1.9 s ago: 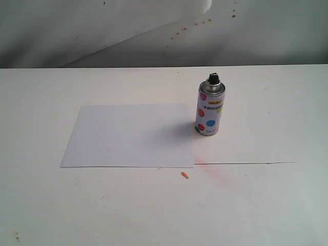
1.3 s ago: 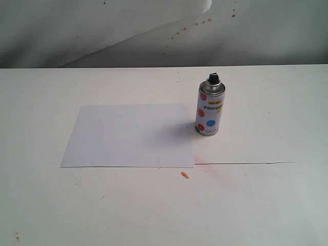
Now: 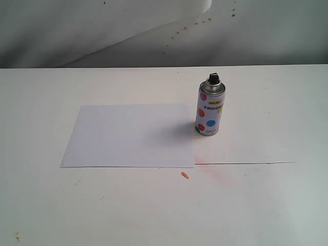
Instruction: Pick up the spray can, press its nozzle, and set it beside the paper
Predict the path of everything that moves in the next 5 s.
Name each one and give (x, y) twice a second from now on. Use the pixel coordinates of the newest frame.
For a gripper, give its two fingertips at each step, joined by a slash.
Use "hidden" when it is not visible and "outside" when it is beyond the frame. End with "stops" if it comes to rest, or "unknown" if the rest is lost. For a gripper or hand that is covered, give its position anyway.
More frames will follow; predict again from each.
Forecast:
robot's right gripper: outside outside outside (321, 56)/(321, 56) (304, 89)/(304, 89) (285, 94)/(285, 94) (240, 120)/(272, 104) (243, 117)/(278, 103) (246, 123)/(268, 95) (246, 125)/(258, 97) (247, 123)/(258, 96)

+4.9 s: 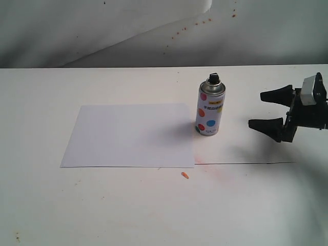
robot's right gripper: (248, 123)/(258, 96) (232, 117)/(244, 91) (214, 120)/(224, 92) (205, 118)/(216, 90) (197, 120)/(205, 89) (193, 122)/(200, 92) (193, 122)/(200, 92) (192, 121)/(200, 92) (192, 120)/(200, 93) (191, 120)/(199, 93) (186, 115)/(197, 91)

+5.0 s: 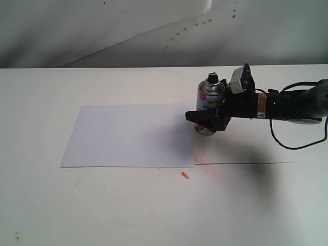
spray can with colorful dots: (209, 106) (206, 106) (207, 84) (208, 68) (215, 72) (221, 76) (205, 86) (182, 108) (177, 120) (177, 115) (169, 113)
robot's right gripper: (186, 115)/(197, 91) (188, 109)/(195, 95) (199, 77)/(211, 64) (183, 79)/(199, 65) (185, 82)/(202, 68) (198, 82)/(216, 62) (186, 96)/(200, 73) (165, 124)/(175, 101) (158, 126)/(167, 105) (168, 130)/(174, 107) (159, 125)/(160, 101)

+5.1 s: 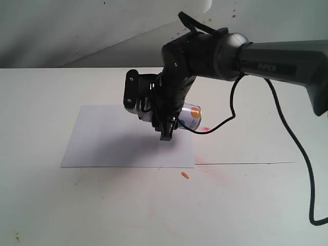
robot's left gripper: outside outside outside outside (19, 73)/(20, 72) (83, 77)/(84, 76) (124, 97)/(125, 96) (129, 106)/(129, 106) (144, 113)/(145, 112) (148, 115)/(148, 115) (156, 121)/(156, 121)
robot's right gripper: (159, 128)/(160, 105) (161, 131)/(161, 108) (160, 131)/(161, 108) (161, 132)/(162, 108) (161, 132)/(162, 108) (161, 132)/(162, 109) (160, 131)/(161, 108) (160, 134)/(161, 111) (160, 134)/(161, 111) (161, 133)/(162, 110) (165, 132)/(166, 109)

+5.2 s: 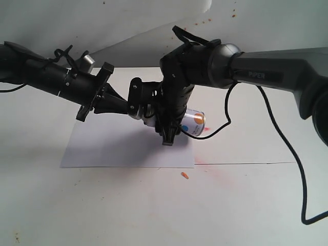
spray can with colorful dots: (171, 118) (172, 119) (175, 119) (175, 119) (174, 119) (183, 105) (213, 77) (254, 84) (268, 92) (242, 99) (226, 92)
robot's left gripper: (157, 120)/(157, 120) (159, 129)/(159, 129) (164, 129)/(164, 129) (165, 128)/(165, 128) (161, 127)/(161, 127) (114, 94)/(114, 94) (52, 88)/(52, 88) (26, 84)/(26, 84) outside outside outside
robot's right gripper: (164, 133)/(166, 110) (165, 134)/(167, 112) (168, 134)/(169, 111) (169, 134)/(170, 111) (168, 134)/(169, 111) (170, 129)/(174, 106) (193, 78)/(213, 69) (239, 88)/(265, 82) (236, 79)/(265, 68) (219, 94)/(244, 85) (202, 77)/(226, 69)

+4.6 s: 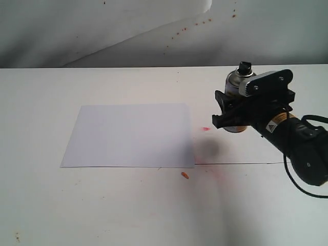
spray can with colorful dots: (238, 99) (224, 91) (215, 88) (215, 90) (217, 91) (218, 92) (218, 92) (217, 95) stops
robot's right gripper: (216, 93)/(241, 84) (200, 76)/(223, 68) (198, 86)/(219, 79) (198, 86)/(219, 79) (200, 88)/(222, 81) (200, 88)/(222, 81) (200, 88)/(222, 81) (200, 94)/(221, 88) (200, 92)/(221, 86) (192, 94)/(223, 85) (194, 69)/(228, 58)

